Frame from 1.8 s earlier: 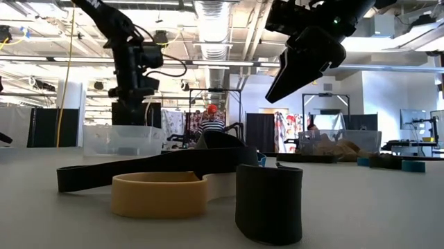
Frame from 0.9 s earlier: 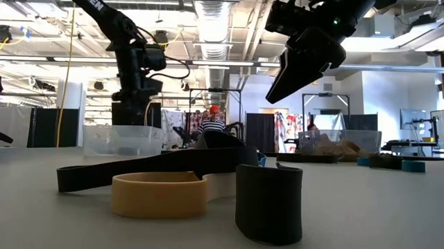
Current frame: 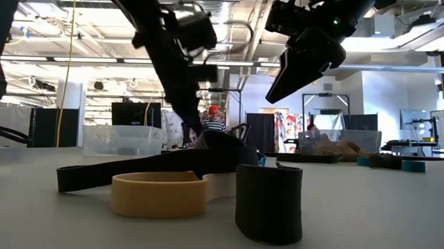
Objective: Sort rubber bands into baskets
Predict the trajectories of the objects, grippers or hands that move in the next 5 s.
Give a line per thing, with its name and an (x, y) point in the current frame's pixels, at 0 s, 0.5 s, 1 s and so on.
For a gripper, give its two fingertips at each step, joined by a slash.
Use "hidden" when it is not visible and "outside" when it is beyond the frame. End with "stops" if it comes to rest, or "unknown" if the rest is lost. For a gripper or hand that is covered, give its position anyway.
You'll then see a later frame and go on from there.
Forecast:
small black rubber band: (192, 151) (192, 151) (183, 130) (156, 104) (130, 118) (126, 126) (123, 139) (122, 147) stops
blue rubber band: hidden hidden hidden hidden hidden hidden hidden hidden hidden (180, 159) (178, 133)
robot's left gripper: (199, 134)/(201, 136) (196, 160)/(198, 163) (189, 120)/(189, 120) (151, 100)/(151, 100) (129, 118)/(130, 118) (124, 119)/(128, 120) (129, 117)/(134, 118) (161, 104)/(160, 101) (183, 109)/(171, 102) (183, 180)/(175, 183) (180, 134)/(180, 134)
robot's right gripper: (269, 102)/(267, 100) (270, 102)/(268, 100) (269, 102)/(267, 100) (267, 100)/(266, 99) (268, 100)/(266, 99) (268, 101)/(266, 99) (268, 101)/(266, 99) (268, 101)/(266, 99) (266, 98)/(264, 98) (263, 95)/(262, 95) (263, 95)/(262, 95)

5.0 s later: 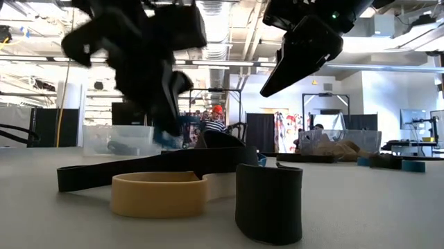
blue rubber band: (178, 133) (116, 77) (67, 32) hidden hidden hidden hidden hidden hidden hidden hidden
robot's left gripper: (180, 134)/(180, 134) outside outside outside outside outside (64, 57)/(34, 39) (159, 131)/(145, 134) (173, 172)/(164, 174) (167, 156)/(162, 157) (174, 154)/(158, 157)
robot's right gripper: (263, 95)/(262, 95) (263, 95)/(261, 95) (263, 95)/(261, 95) (262, 95)/(261, 95) (262, 95)/(261, 95) (262, 95)/(261, 95) (259, 104)/(258, 103) (258, 118)/(258, 115) stops

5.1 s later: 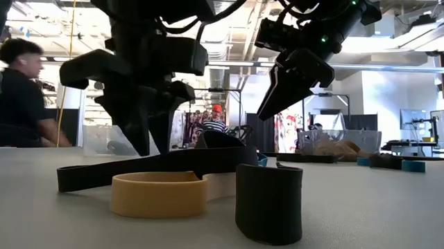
blue rubber band: (221, 160) (221, 160) (221, 160) (173, 137) hidden hidden hidden hidden hidden hidden hidden
robot's left gripper: (163, 152)/(146, 156) (181, 144)/(164, 145) (170, 171)/(161, 173) (144, 123)/(144, 123) outside outside outside outside outside outside (42, 12)/(9, 1)
robot's right gripper: (261, 119)/(259, 115) (260, 118)/(258, 115) (260, 119)/(258, 115) (260, 119)/(258, 115) (259, 118)/(258, 115) (257, 116)/(256, 113) (257, 116)/(255, 113) (256, 115)/(255, 113) (256, 116)/(254, 113) (255, 116)/(254, 113) (252, 114)/(252, 111)

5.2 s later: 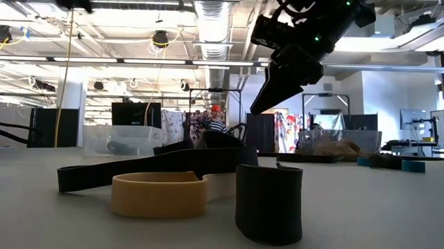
black rubber band: (175, 149) (175, 149) (175, 147) (176, 144) (176, 141) (158, 121) (140, 100) (127, 116) (124, 139) (125, 148) (125, 148)
robot's left gripper: (96, 14)/(80, 13) (160, 78)/(150, 81) (172, 119)/(159, 115) (177, 155)/(164, 155) (180, 137)/(180, 137) (173, 89)/(173, 89) (146, 82)/(146, 82) (129, 111)/(129, 111) (129, 113)/(131, 116) (160, 105)/(159, 102) (174, 104)/(167, 102)

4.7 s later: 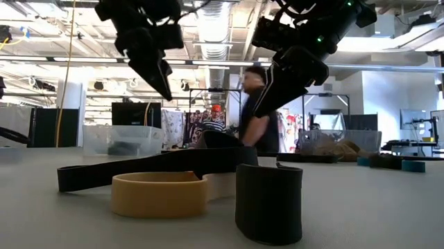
small black rubber band: hidden hidden hidden hidden (165, 123) (141, 114) (127, 118) (127, 143) stops
robot's left gripper: (170, 101)/(166, 97) (175, 114)/(167, 113) (167, 140)/(157, 141) (172, 161)/(168, 163) (164, 116)/(164, 116) (143, 110)/(143, 110) (128, 115)/(129, 116) (128, 115)/(131, 116) (160, 109)/(162, 106) (177, 88)/(174, 83) (168, 66)/(159, 58)
robot's right gripper: (256, 116)/(254, 114) (256, 116)/(255, 114) (255, 115)/(253, 113) (253, 114)/(252, 112) (256, 117)/(254, 115) (260, 122)/(258, 119) (261, 123)/(259, 120) (263, 124)/(261, 121) (263, 123)/(261, 121) (263, 123)/(260, 121) (259, 120)/(257, 118)

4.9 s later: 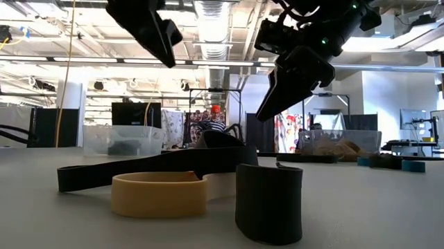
long black rubber band: (157, 168) (160, 166) (163, 163) (156, 167) (154, 168) (154, 132) (153, 88) (140, 78) (127, 95) (124, 117) (122, 139)
wide black rubber band: (221, 145) (220, 146) (219, 148) (218, 147) (217, 147) (195, 151) (168, 156) (157, 158) stops
robot's left gripper: (172, 67)/(165, 59) (158, 124)/(143, 121) (158, 182)/(147, 186) (171, 143)/(164, 143) (168, 178)/(152, 185) (158, 144)/(158, 144) (162, 66)/(162, 66) (135, 62)/(135, 62) (126, 93)/(126, 93) (122, 124)/(122, 124) (123, 113)/(124, 118)

